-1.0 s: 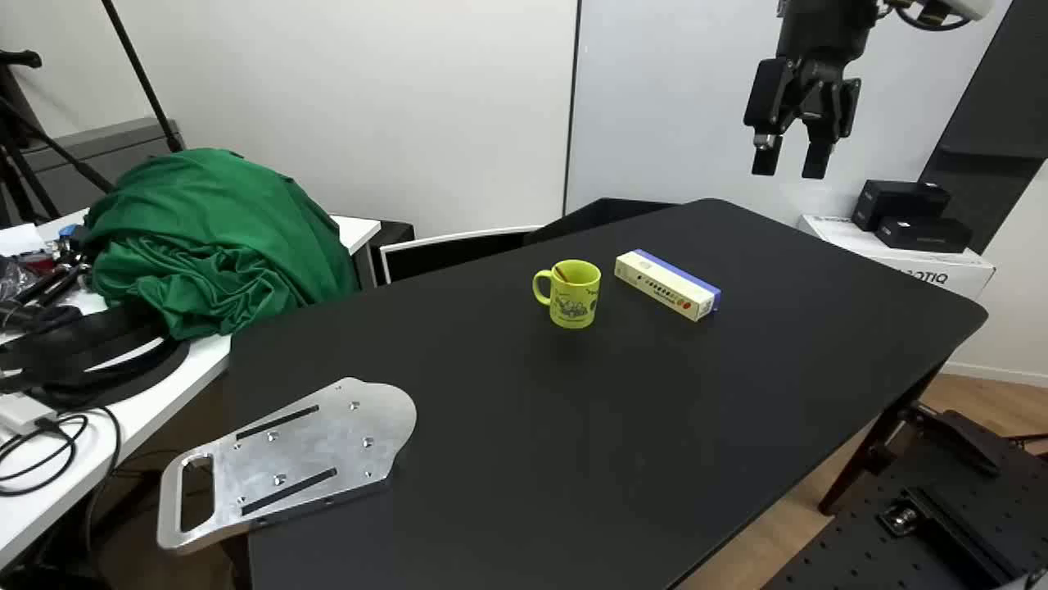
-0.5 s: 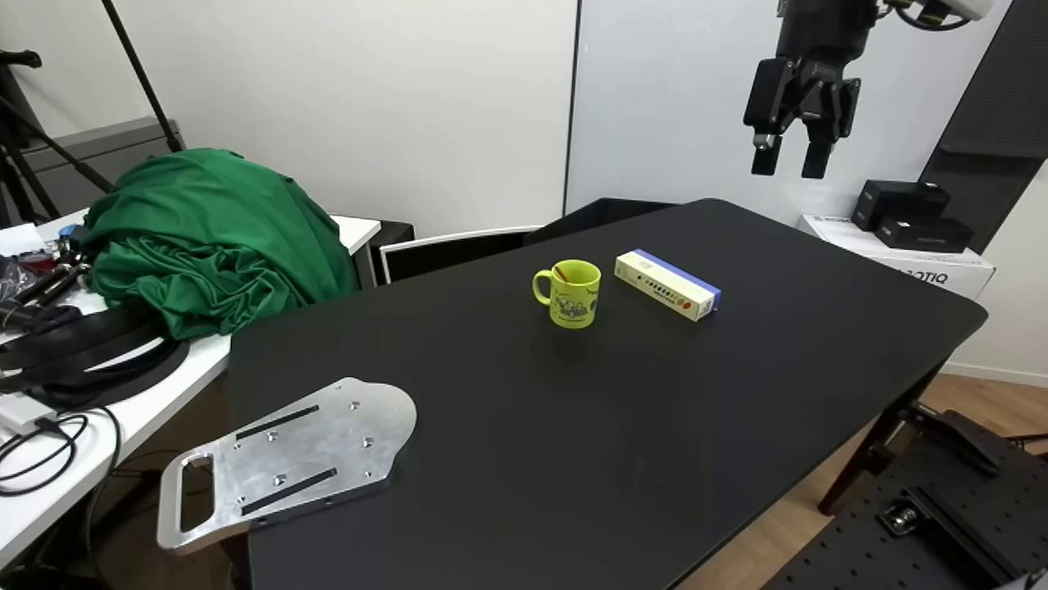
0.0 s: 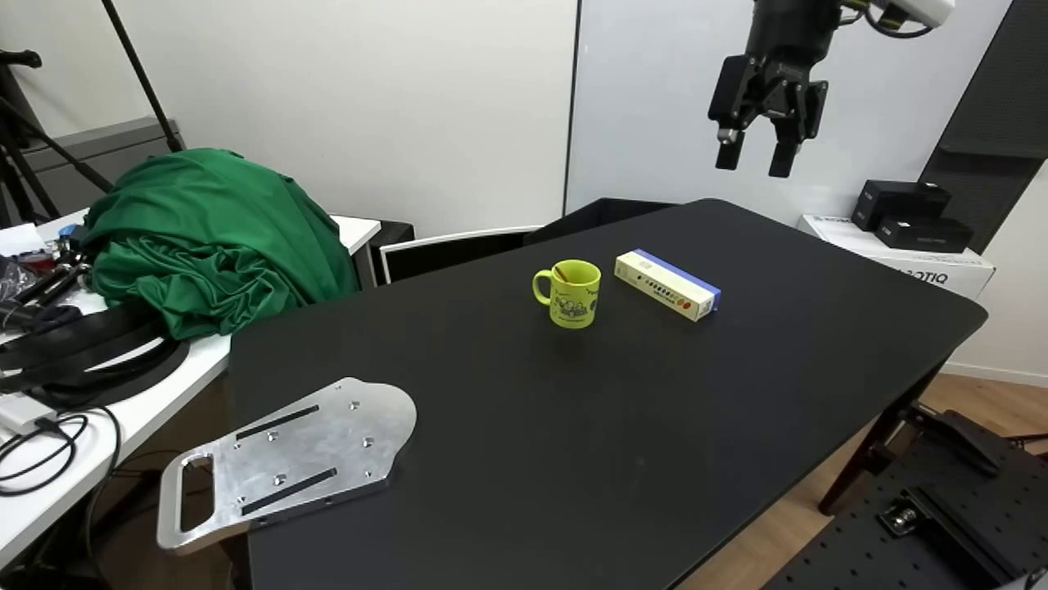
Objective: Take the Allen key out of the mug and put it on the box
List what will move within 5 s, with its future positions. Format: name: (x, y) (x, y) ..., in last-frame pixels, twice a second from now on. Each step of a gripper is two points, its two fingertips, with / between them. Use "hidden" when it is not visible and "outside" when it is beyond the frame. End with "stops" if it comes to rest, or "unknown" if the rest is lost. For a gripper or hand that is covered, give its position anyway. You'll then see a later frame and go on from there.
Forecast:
orange Allen key: (568, 288) (568, 288) (568, 288) (568, 288) (568, 288) (568, 288) (568, 288) (568, 290) (563, 285) (551, 257) (564, 232)
gripper: (776, 175)/(728, 168) (657, 175)/(595, 164) (620, 213)/(560, 206) (585, 246)/(533, 236) (571, 259)/(525, 249) (581, 275)/(536, 265) (571, 285)/(538, 277) (555, 287)/(545, 285) (547, 279)/(544, 278) (530, 241)/(526, 240) (527, 194)/(524, 193)

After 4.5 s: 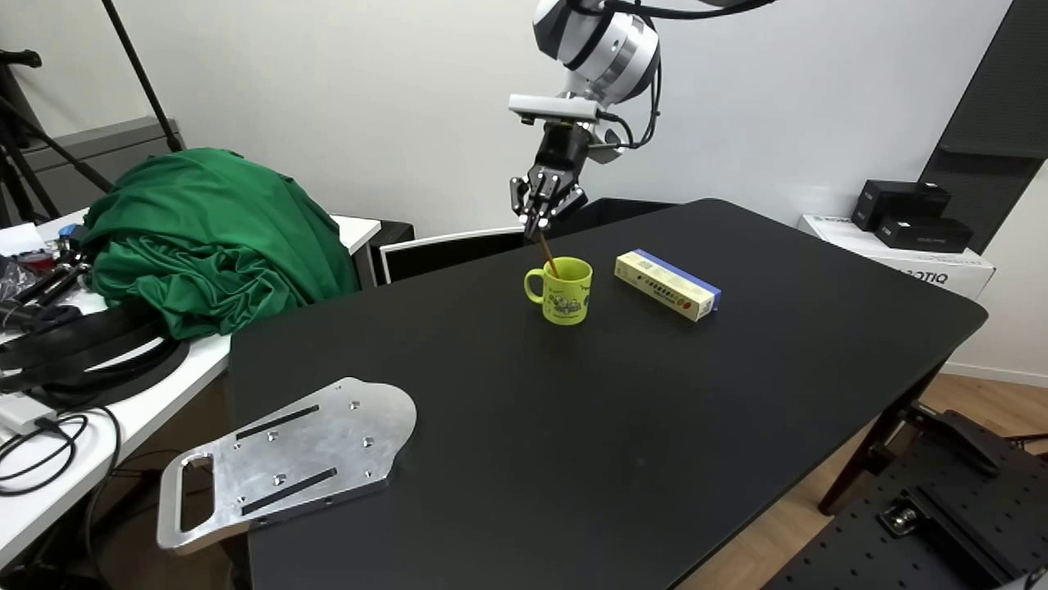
orange Allen key: (550, 259) (563, 234) (576, 208) (600, 205) (632, 210) (651, 223) (659, 241) (664, 252) (664, 259) (662, 269) (660, 275)
gripper: (531, 244)/(527, 243) (527, 197)/(523, 196) (565, 193)/(561, 192) (617, 206)/(614, 206) (662, 218)/(659, 218) (682, 235)/(679, 235) (692, 258)/(689, 258) (700, 274)/(698, 274) (693, 275)/(690, 276) (694, 280)/(687, 282) (702, 275)/(678, 278)

